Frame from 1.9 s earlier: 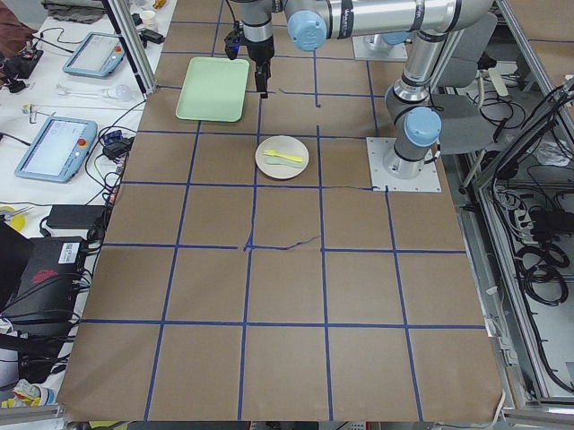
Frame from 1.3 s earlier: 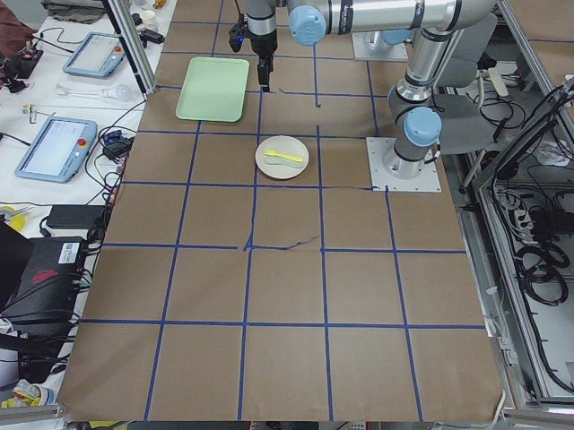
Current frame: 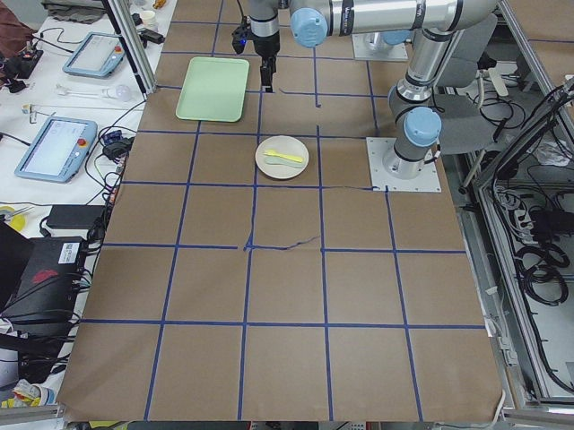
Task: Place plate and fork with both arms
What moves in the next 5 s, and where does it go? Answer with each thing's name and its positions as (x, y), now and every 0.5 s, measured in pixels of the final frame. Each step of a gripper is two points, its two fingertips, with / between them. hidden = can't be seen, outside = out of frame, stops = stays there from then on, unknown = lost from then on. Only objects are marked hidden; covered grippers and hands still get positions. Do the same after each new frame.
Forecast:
robot's left gripper: (269, 94)/(273, 75) (269, 94)/(272, 75) (264, 96)/(267, 78) (263, 103)/(265, 84) (269, 142)/(270, 120) (280, 176)/(282, 156) (286, 179)/(287, 170) (287, 185)/(289, 170) (288, 185)/(289, 171) (288, 182)/(289, 175) (287, 180)/(286, 178)

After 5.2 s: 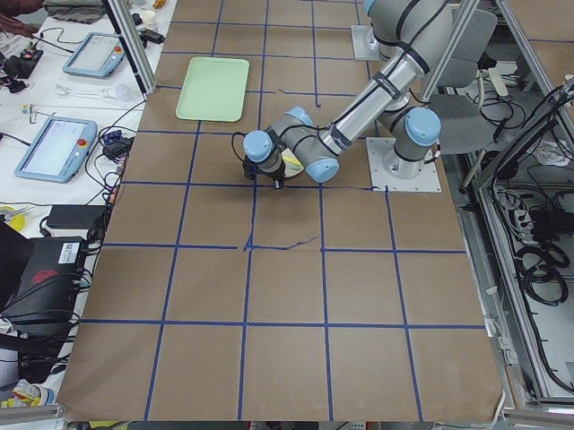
round white plate: (279, 156) (273, 149) hidden hidden hidden hidden (213, 90) stops
yellow plastic fork: (281, 156) (275, 149) hidden hidden hidden hidden hidden hidden hidden (213, 89) (213, 89)
pale green spoon: (281, 162) (275, 155) hidden hidden hidden hidden hidden hidden hidden (214, 94) (214, 94)
robot's left gripper: (285, 179)/(285, 178) (278, 171)/(278, 170) (264, 158)/(264, 157) (235, 134)/(235, 133) (219, 112)/(218, 111) (216, 105)/(216, 104) (218, 107)/(217, 106) (220, 108)/(219, 106) (221, 105)/(216, 89) (225, 107)/(224, 89) (232, 107)/(233, 88)

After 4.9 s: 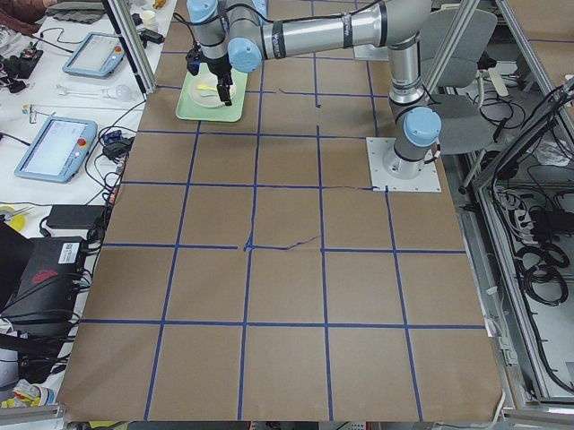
robot's left gripper: (230, 106)/(230, 87) (245, 101)/(248, 83) (258, 103)/(260, 85) (261, 108)/(263, 90) (261, 110)/(263, 92) (260, 109)/(262, 92) (263, 108)/(265, 90) (267, 109)/(269, 92) (266, 115)/(267, 97) stops
robot's right gripper: outside (234, 20)/(237, 7) (223, 59)/(227, 47) (221, 75)/(224, 66) (219, 85)/(221, 78) (219, 91)/(221, 84) (220, 92)/(222, 86) stops

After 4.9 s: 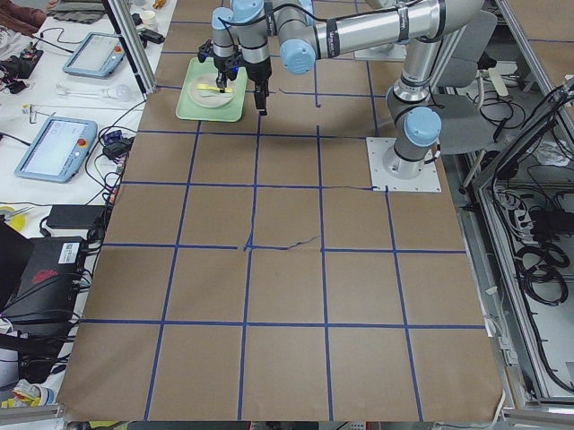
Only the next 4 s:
yellow plastic fork: (213, 89) (213, 87) (210, 77) (210, 69) (214, 71) (219, 73) stops
robot's left gripper: (264, 116)/(266, 99) (263, 116)/(265, 99) (264, 113)/(266, 96) (270, 106)/(273, 89) (272, 104)/(274, 87) (272, 104)/(274, 87) (271, 103)/(273, 85) (275, 93)/(276, 76) (276, 85)/(278, 66)
robot's right gripper: (222, 93)/(224, 88) (222, 92)/(224, 89) (219, 83)/(221, 80) (221, 71)/(222, 68) (228, 74)/(228, 70) (230, 73)/(231, 65) (237, 55)/(238, 42) (247, 17)/(246, 3) outside

